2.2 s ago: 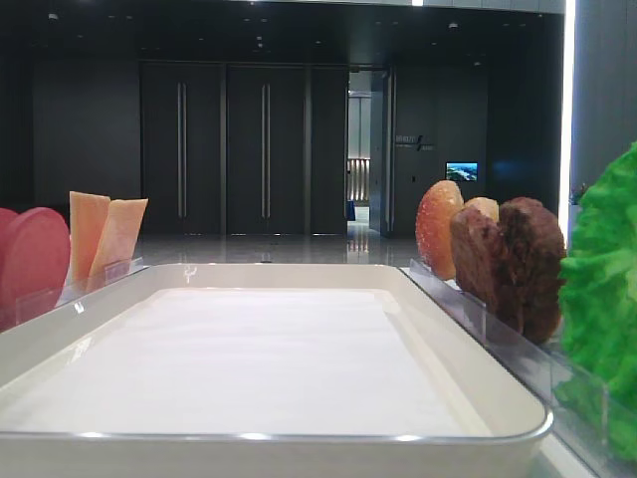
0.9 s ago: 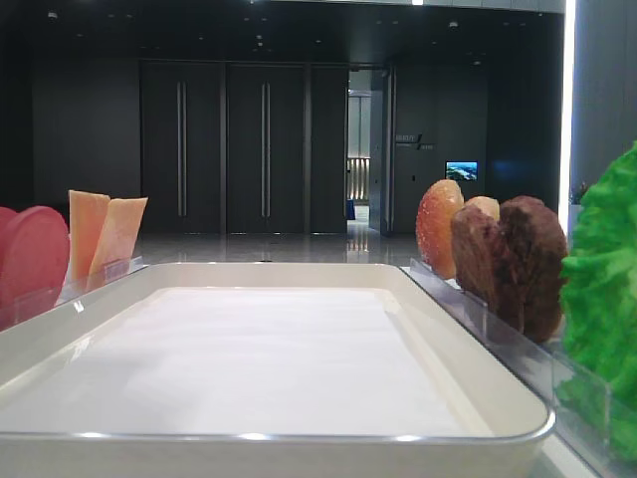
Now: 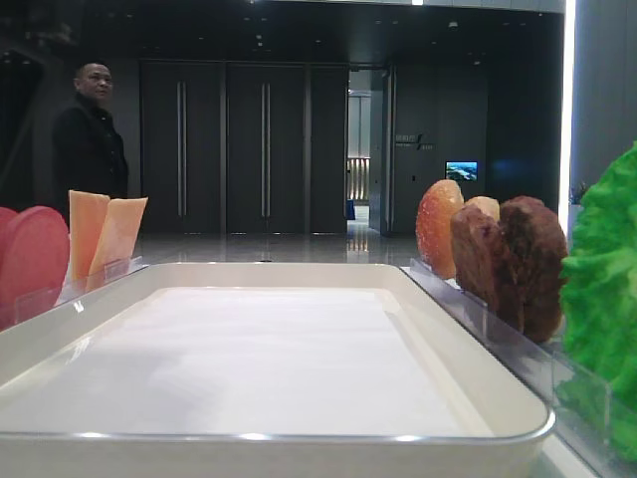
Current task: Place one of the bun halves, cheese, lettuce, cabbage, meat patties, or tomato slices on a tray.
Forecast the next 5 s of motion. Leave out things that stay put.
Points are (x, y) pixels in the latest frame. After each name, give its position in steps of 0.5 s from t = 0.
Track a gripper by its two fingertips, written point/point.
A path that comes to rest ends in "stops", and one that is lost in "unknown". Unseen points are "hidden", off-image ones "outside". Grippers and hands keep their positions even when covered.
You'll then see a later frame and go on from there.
bottom bun half: hidden hidden hidden hidden hidden hidden hidden hidden hidden (274, 268) (262, 295)
black gripper: outside outside outside outside outside outside outside outside outside (219, 227)/(257, 209) (206, 261)/(246, 238)

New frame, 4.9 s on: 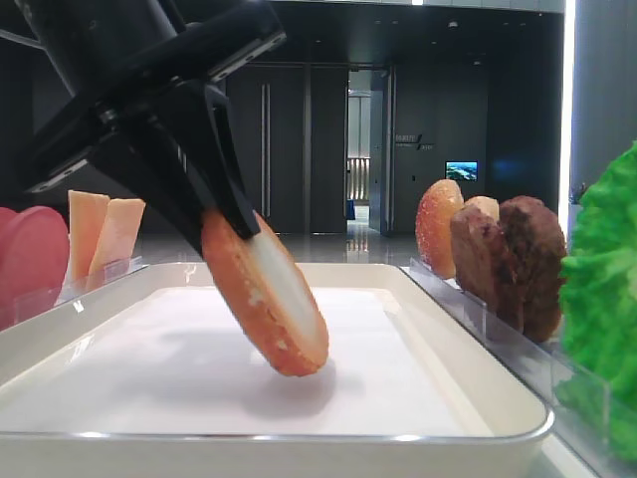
bottom bun half: (265, 291) (254, 308) (224, 322) (201, 368) (196, 377) stops
black gripper: (209, 257)/(249, 234) (195, 274)/(235, 252) (139, 297)/(195, 273) (71, 276)/(168, 239) (19, 217)/(104, 180) outside outside outside outside outside outside

